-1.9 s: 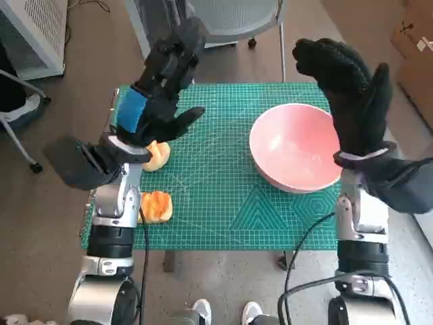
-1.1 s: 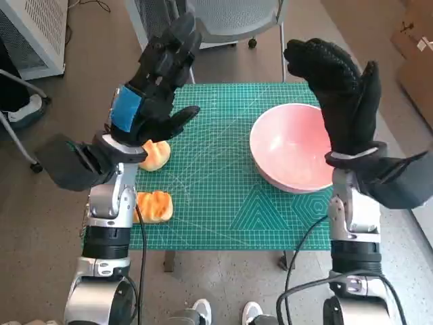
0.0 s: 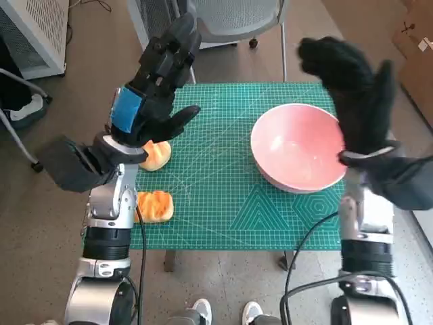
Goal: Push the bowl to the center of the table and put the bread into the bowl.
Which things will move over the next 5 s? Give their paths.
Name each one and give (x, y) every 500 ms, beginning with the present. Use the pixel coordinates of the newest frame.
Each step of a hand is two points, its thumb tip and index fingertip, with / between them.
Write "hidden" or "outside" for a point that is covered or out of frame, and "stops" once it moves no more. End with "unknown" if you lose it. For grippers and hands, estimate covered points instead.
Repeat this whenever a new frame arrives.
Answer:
pink bowl: (300, 148) (300, 148) (300, 148) (299, 148) (298, 148) (284, 151) (263, 155) (242, 159) stops
left robot hand: (199, 108)/(191, 17) (197, 110)/(188, 20) (197, 111)/(187, 22) (196, 112)/(186, 23) (193, 115)/(184, 24) (189, 116)/(180, 26) (185, 116)/(175, 28) (181, 115)/(170, 29) (178, 119)/(164, 32) (164, 133)/(153, 47) (146, 160)/(143, 80)
right robot hand: (388, 62)/(303, 43) (420, 65)/(367, 45) (432, 77)/(395, 65) (427, 94)/(391, 94) (398, 108)/(363, 108) (370, 108)/(337, 109) (344, 100)/(312, 102) (317, 91)/(288, 94) (337, 77)/(300, 79) (382, 71)/(321, 59) (429, 71)/(342, 41)

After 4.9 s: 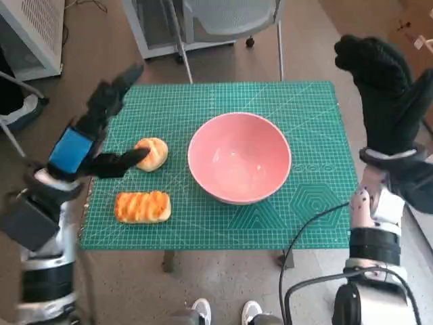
oblong bread loaf: (145, 207) (145, 207) (145, 207) (146, 200) (147, 193) (144, 196) (148, 195) (180, 177) (229, 156) (258, 154) (258, 164)
left robot hand: (148, 150)/(141, 67) (135, 198)/(147, 131) (134, 226)/(156, 170) (139, 222)/(159, 173) (143, 211)/(160, 169) (140, 213)/(156, 180) (136, 209)/(160, 180) (161, 188)/(195, 160) (207, 164)/(244, 136) (237, 160)/(270, 135) (237, 166)/(272, 138)
right robot hand: (431, 71)/(343, 41) (421, 72)/(339, 44) (410, 71)/(333, 48) (408, 69)/(332, 48) (408, 67)/(331, 46) (407, 73)/(329, 52) (408, 74)/(329, 52) (404, 75)/(326, 54) (399, 78)/(323, 58) (408, 78)/(329, 53) (414, 83)/(336, 56)

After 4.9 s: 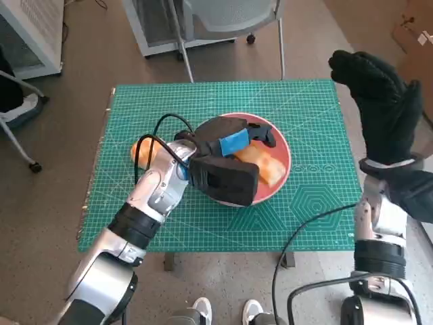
oblong bread loaf: (259, 163) (253, 167) (248, 169) (250, 166) (253, 163) stops
round bread bun: (149, 152) hidden hidden hidden (154, 152) (154, 152) (153, 153) (147, 158) (157, 125) (200, 127) (244, 141)
left robot hand: (238, 166)/(273, 142) (232, 164)/(265, 121) (220, 161)/(251, 104) (188, 156)/(213, 99) (157, 151)/(175, 94) (157, 159)/(171, 109) (162, 169)/(173, 128) (153, 171)/(162, 139) (157, 141)/(175, 112) (195, 145)/(221, 117) (237, 161)/(268, 129)
right robot hand: (415, 83)/(336, 56) (412, 83)/(334, 57) (409, 84)/(331, 58) (408, 84)/(330, 59) (407, 85)/(330, 60) (406, 83)/(329, 60) (407, 83)/(330, 60) (414, 86)/(333, 62) (419, 89)/(336, 63) (415, 89)/(332, 63) (409, 89)/(327, 66)

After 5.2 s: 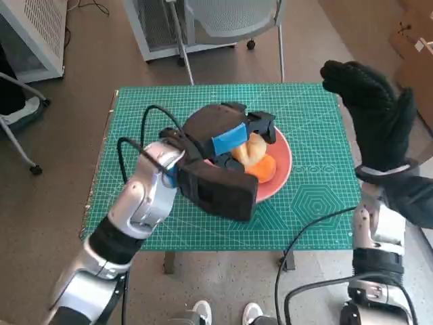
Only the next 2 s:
round bread bun: (248, 148) (244, 185) (229, 172) stops
left robot hand: (242, 168)/(273, 139) (237, 162)/(268, 115) (242, 146)/(258, 81) (205, 107)/(208, 29) (188, 95)/(183, 9)
right robot hand: (408, 90)/(327, 66) (421, 89)/(336, 64) (429, 87)/(341, 60) (432, 77)/(345, 45) (432, 64)/(345, 34)

